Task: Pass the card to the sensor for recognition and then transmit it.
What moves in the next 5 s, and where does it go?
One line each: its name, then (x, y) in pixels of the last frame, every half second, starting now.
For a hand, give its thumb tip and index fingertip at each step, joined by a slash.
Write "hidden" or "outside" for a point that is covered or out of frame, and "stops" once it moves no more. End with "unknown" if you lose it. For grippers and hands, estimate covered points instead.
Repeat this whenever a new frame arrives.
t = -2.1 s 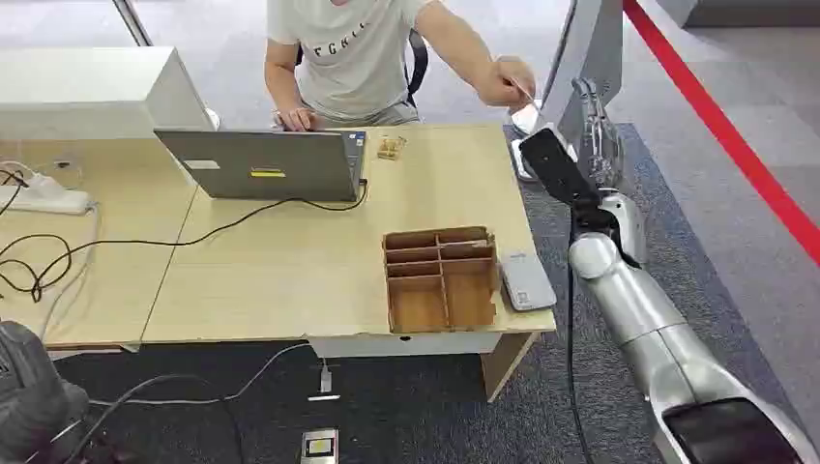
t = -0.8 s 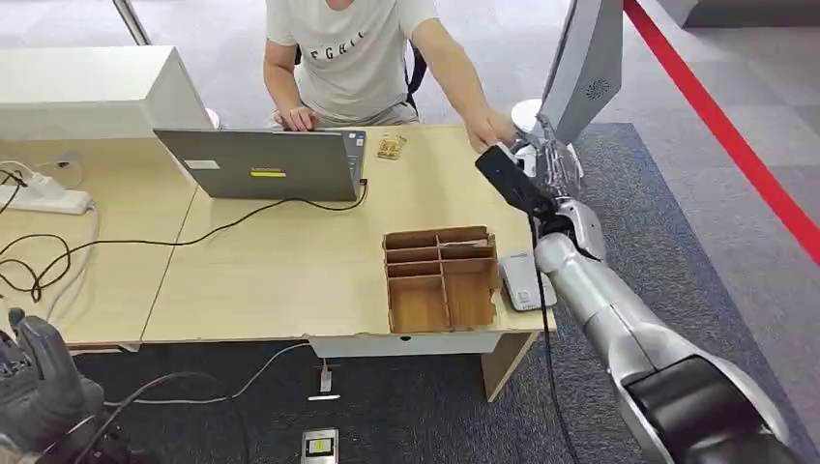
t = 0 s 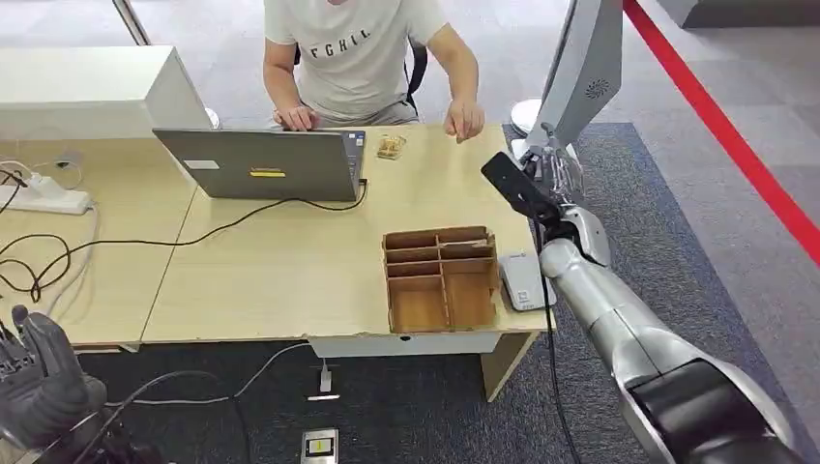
white card: (521, 155) (539, 165) (583, 187) (595, 220) (569, 246) (548, 267) (538, 280) (540, 279) (540, 276) (533, 276) (533, 270)
right robot hand: (524, 162)/(527, 153) (542, 169)/(544, 161) (588, 187)/(584, 178) (600, 219)/(593, 211) (575, 246)/(568, 238) (557, 269)/(550, 263) (551, 284)/(543, 281) (552, 283)/(545, 281) (552, 278)/(546, 276) (544, 279)/(539, 276) (544, 273)/(538, 270)
left robot hand: (19, 309)/(0, 326) (16, 313)/(0, 331) (9, 324)/(0, 347) (3, 331)/(0, 358) outside outside outside outside outside outside outside

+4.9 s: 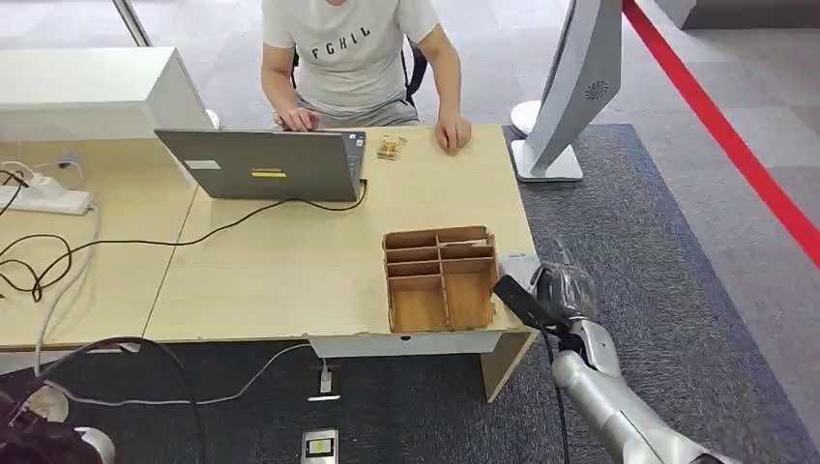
white card: (529, 274) (549, 248) (552, 204) (505, 146) (489, 136) (486, 136) (420, 132) (415, 140) (420, 143) stops
right robot hand: (539, 278)/(534, 276) (559, 249)/(554, 244) (560, 202)/(554, 195) (511, 146)/(506, 138) (495, 137)/(488, 127) (491, 136)/(484, 124) (480, 153)/(494, 88) (490, 188)/(511, 117) (497, 222)/(526, 146) (501, 255)/(541, 170) (470, 277)/(501, 194)
human hand on the right: (441, 142)/(452, 150) (443, 140)/(455, 148) (456, 133)/(469, 140) (469, 140)/(495, 150) (483, 144)/(495, 136) (479, 145)/(491, 136) (425, 127)/(432, 132) (414, 128)/(426, 133) (414, 136)/(426, 145) (415, 145)/(424, 160) (415, 145)/(424, 160)

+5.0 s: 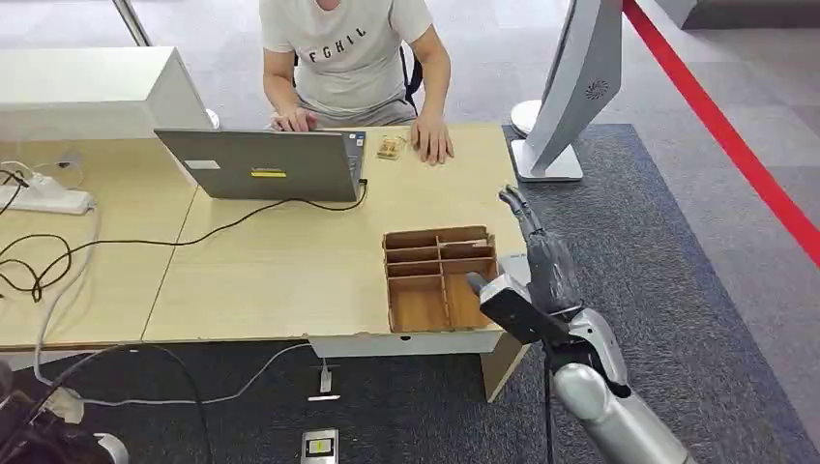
right robot hand: (470, 277)/(501, 194) (439, 294)/(456, 210) (436, 286)/(447, 206) (434, 291)/(446, 219) (442, 279)/(457, 212) (463, 251)/(484, 186) (463, 256)/(482, 196) (464, 260)/(480, 205) (477, 253)/(469, 240) (470, 259)/(465, 228) (470, 256)/(464, 236)

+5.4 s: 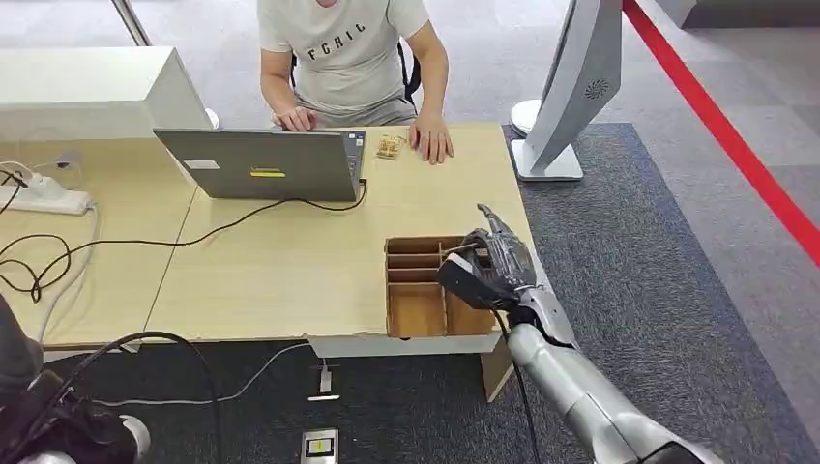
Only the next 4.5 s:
beige card: (465, 247) (465, 245) (468, 235) (476, 203) (475, 176) (471, 150) (463, 145) (446, 139) (418, 123) (401, 114)
right robot hand: (470, 254)/(463, 242) (471, 251)/(464, 238) (476, 238)/(467, 228) (490, 203)/(480, 196) (489, 176)/(478, 169) (484, 152)/(473, 146) (474, 150)/(463, 144) (465, 156)/(462, 139) (462, 164)/(477, 121) (460, 169)/(486, 110)
human hand on the right: (414, 145)/(424, 160) (414, 145)/(424, 160) (414, 145)/(424, 160) (414, 145)/(424, 160) (424, 132)/(433, 155) (436, 115)/(445, 149) (445, 131)/(455, 143) (441, 138)/(451, 134) (420, 117)/(426, 121) (407, 104)/(411, 113)

